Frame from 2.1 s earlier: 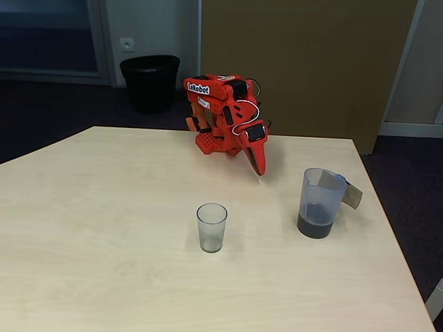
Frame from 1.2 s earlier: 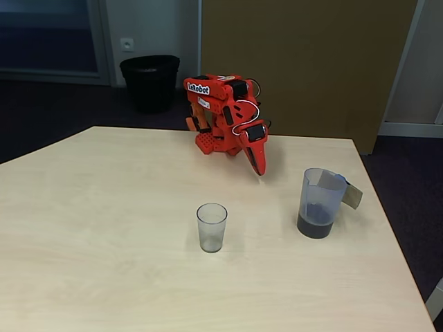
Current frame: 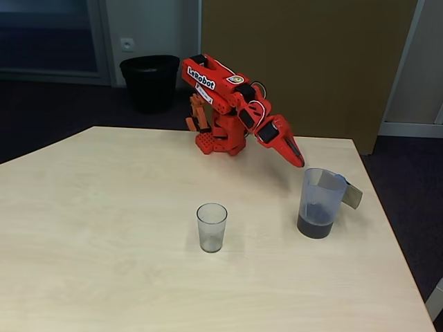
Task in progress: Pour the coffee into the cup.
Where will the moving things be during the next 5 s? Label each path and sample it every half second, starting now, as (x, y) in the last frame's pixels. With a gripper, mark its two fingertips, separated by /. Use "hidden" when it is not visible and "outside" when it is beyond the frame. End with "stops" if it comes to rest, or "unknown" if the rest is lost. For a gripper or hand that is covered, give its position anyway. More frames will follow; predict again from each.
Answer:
translucent blue pitcher with cardboard grip: (324, 201) (324, 201) (324, 201) (324, 201) (324, 202) (323, 203) (322, 204) (321, 206) (320, 208) (320, 210) (323, 213)
gripper: (304, 167)/(304, 167) (322, 158)/(306, 171) (327, 154)/(315, 165) (331, 163)/(318, 177) (341, 167)/(328, 180) (349, 173)/(337, 186) (353, 179)/(341, 190) (356, 184)/(345, 194) (353, 190)/(341, 200) (356, 196)/(345, 205) (356, 200)/(352, 203)

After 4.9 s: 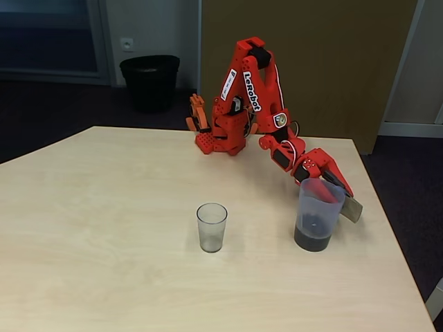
translucent blue pitcher with cardboard grip: (322, 213) (329, 213) (323, 216) (318, 217) (300, 213) (283, 209) (271, 203) (270, 198) stops
gripper: (356, 200)/(350, 205) (353, 201)/(353, 201) (348, 208)/(347, 209) (340, 210)/(339, 210) (321, 200)/(321, 200) (314, 199)/(313, 199) (310, 195)/(309, 195) (308, 191)/(307, 191) (307, 187)/(306, 188) (305, 184)/(304, 185) (300, 182)/(299, 182)

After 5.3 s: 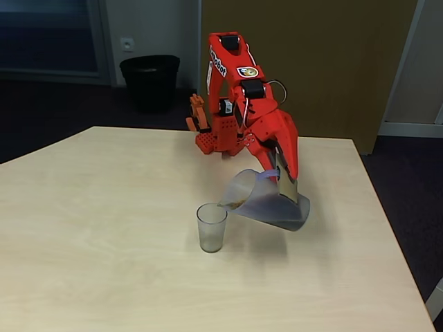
translucent blue pitcher with cardboard grip: (267, 197) (268, 196) (268, 194) (265, 194) (265, 194) (265, 194) (266, 194) (264, 193) (265, 191) (271, 197) (296, 210)
gripper: (294, 181)/(294, 181) (291, 178)/(290, 179) (287, 176)/(286, 177) (282, 174)/(282, 175) (278, 175)/(278, 175) (279, 175)/(279, 175) (277, 175)/(277, 175) (277, 175)/(277, 175) (287, 172)/(286, 173) (304, 185)/(303, 185) (341, 197)/(340, 197)

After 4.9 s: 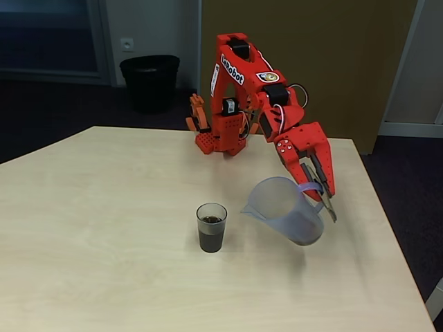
translucent blue pitcher with cardboard grip: (289, 208) (323, 219) (331, 230) (337, 243) (341, 251) (342, 257) (340, 257) (338, 256) stops
gripper: (332, 196)/(332, 197) (360, 209)/(360, 209) (361, 219)/(361, 220) (370, 233)/(370, 233) (375, 240)/(375, 240) (373, 248)/(373, 248) (376, 246)/(369, 249) (373, 245)/(366, 248) (371, 242)/(365, 245) (364, 244)/(356, 248) (354, 244)/(346, 248)

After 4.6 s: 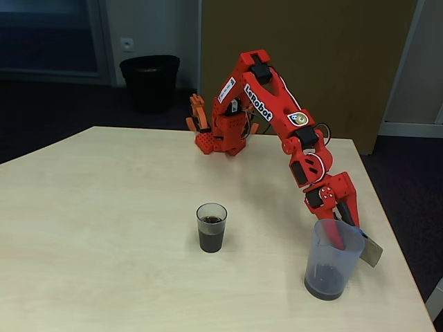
gripper: (363, 243)/(355, 248) (350, 245)/(342, 249) (338, 242)/(329, 246) (313, 219)/(310, 220) (294, 196)/(294, 196) (271, 191)/(271, 191) (234, 193)/(234, 193) (212, 187)/(212, 187) (215, 184)/(215, 184) stops

